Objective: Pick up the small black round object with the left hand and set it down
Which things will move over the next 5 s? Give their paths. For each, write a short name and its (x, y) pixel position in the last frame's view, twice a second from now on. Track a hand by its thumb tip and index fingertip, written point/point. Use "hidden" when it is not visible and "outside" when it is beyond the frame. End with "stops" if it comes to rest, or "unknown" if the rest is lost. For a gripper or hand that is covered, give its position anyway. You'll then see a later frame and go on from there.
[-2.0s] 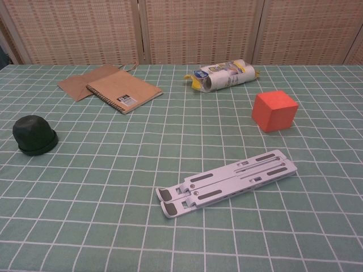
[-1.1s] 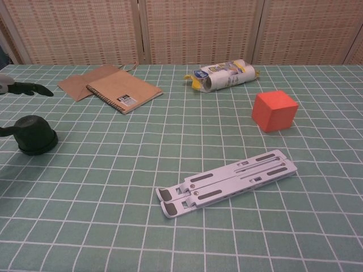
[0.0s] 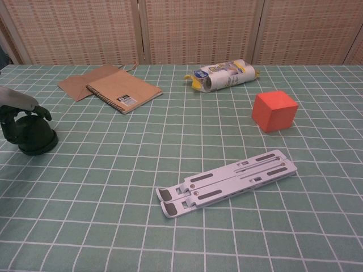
black dice cup: (34, 133) (35, 133) (36, 132) (35, 133) (35, 132) (35, 132) (36, 130) (49, 115) (57, 108) (41, 110) (47, 111)
black round dice tray: (38, 142) (39, 142) (40, 141) (39, 142) (39, 142) (39, 141) (41, 140) (55, 125) (66, 116) (47, 117) (52, 119)
left robot hand: (20, 141)/(50, 120) (25, 142)/(54, 121) (27, 143)/(56, 124) (27, 143)/(53, 128) (27, 143)/(54, 129) (25, 143)/(54, 128) (27, 141)/(55, 125) (39, 126)/(65, 109) (47, 117)/(73, 100) (30, 119)/(57, 101) (36, 120)/(61, 102)

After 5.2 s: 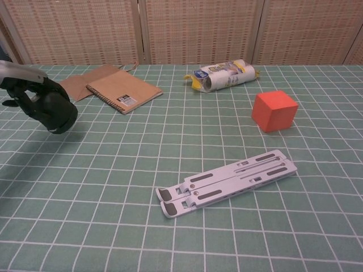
black dice cup: (54, 111) (38, 114) (28, 120) (28, 123) (29, 123) (31, 122) (31, 122) (31, 122) (32, 118) (19, 115) (0, 119)
black round dice tray: (61, 119) (43, 122) (31, 128) (32, 132) stops
left robot hand: (45, 120)/(69, 102) (28, 125)/(54, 107) (17, 131)/(44, 112) (18, 137)/(47, 114) (20, 136)/(51, 109) (21, 135)/(52, 108) (19, 135)/(51, 107) (18, 129)/(47, 104) (18, 125)/(43, 106) (10, 122)/(29, 103) (0, 126)/(5, 105)

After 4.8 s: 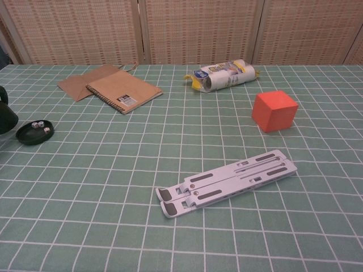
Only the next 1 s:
black dice cup: (0, 117) (0, 122) (0, 126)
left robot hand: (0, 125)/(7, 104) (0, 128)/(2, 107) (4, 106)/(17, 76)

